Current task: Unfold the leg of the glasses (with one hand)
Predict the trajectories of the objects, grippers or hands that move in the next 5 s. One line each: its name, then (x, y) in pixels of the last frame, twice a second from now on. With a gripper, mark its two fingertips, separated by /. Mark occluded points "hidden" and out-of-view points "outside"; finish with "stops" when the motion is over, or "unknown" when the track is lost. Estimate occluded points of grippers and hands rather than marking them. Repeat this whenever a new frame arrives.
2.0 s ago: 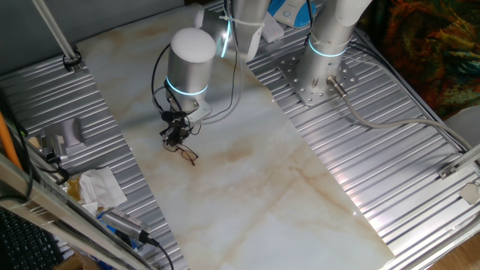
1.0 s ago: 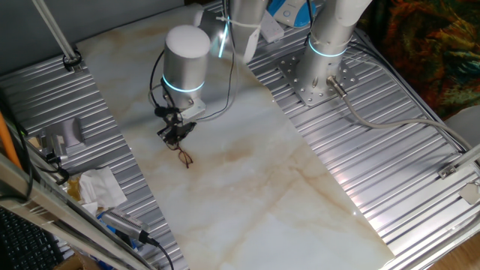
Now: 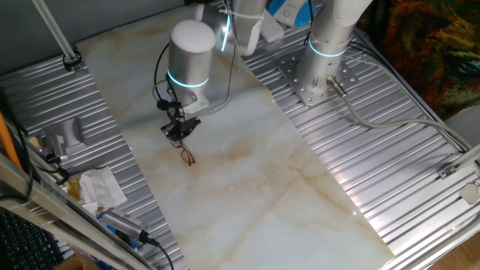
brown-framed glasses: (183, 149) (183, 149) (184, 148) (175, 150) (170, 147) (172, 147) (183, 147) (190, 146) (186, 146) stops
gripper: (180, 143)/(179, 143) (180, 143)/(180, 144) (183, 141)/(182, 141) (171, 142)/(171, 142) (165, 140)/(165, 140) (169, 141)/(168, 141) (188, 142)/(188, 143) (185, 140)/(185, 141) stops

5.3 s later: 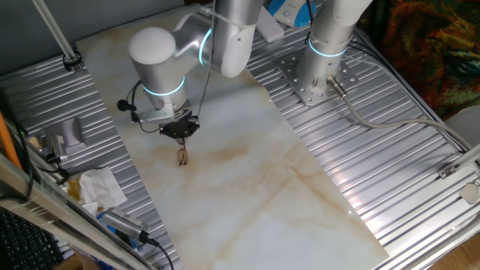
gripper: (184, 140)/(184, 140) (184, 140)/(184, 140) (185, 140)/(184, 140) (185, 139)/(184, 139) (186, 138)/(186, 138) (187, 137)/(187, 137) (188, 136)/(188, 136) (189, 136)/(189, 136) stops

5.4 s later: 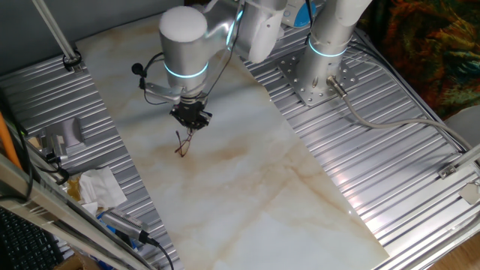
gripper: (193, 132)/(193, 132) (194, 131)/(194, 131) (195, 131)/(194, 131) (195, 131)/(194, 131) (196, 132)/(192, 131) (199, 133)/(188, 130) (193, 134)/(188, 132) (190, 137)/(184, 135) (187, 138)/(181, 137) (185, 140)/(179, 139) (183, 141)/(179, 140)

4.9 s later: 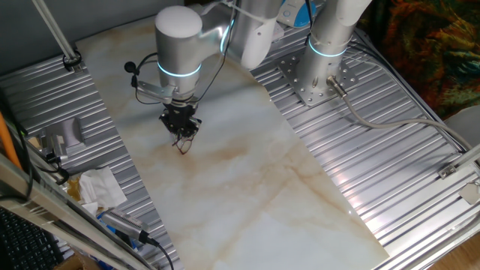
brown-framed glasses: (185, 137) (185, 136) (187, 135) (191, 134) (194, 133) (196, 129) (198, 125) (198, 125) (199, 125) (200, 122) (202, 117)
gripper: (184, 141)/(178, 139) (181, 140)/(181, 140) (183, 139)/(182, 138) (185, 137)/(185, 136) (188, 133)/(187, 133) (187, 129)/(187, 129) (187, 123)/(187, 123) (188, 122)/(187, 122) (187, 123)/(187, 123) (188, 120)/(188, 119) (189, 115)/(189, 115)

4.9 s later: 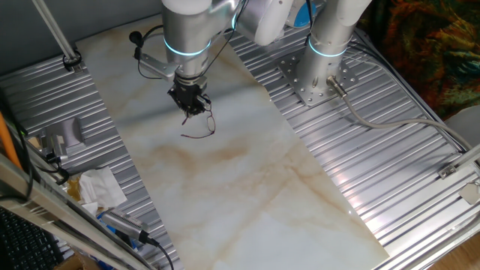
brown-framed glasses: (202, 119) (203, 114) (203, 113) (202, 111) (200, 112) (198, 115) (197, 124) (197, 128) (197, 127) (194, 122) (194, 122)
gripper: (189, 116)/(189, 116) (191, 110)/(191, 110) (189, 111)/(189, 111) (186, 108)/(186, 107) (185, 108)/(184, 108) (184, 111)/(183, 111) (182, 122)/(181, 122) (184, 127)/(183, 127) (184, 127)/(183, 127) (190, 127)/(181, 123) (192, 129)/(175, 122)

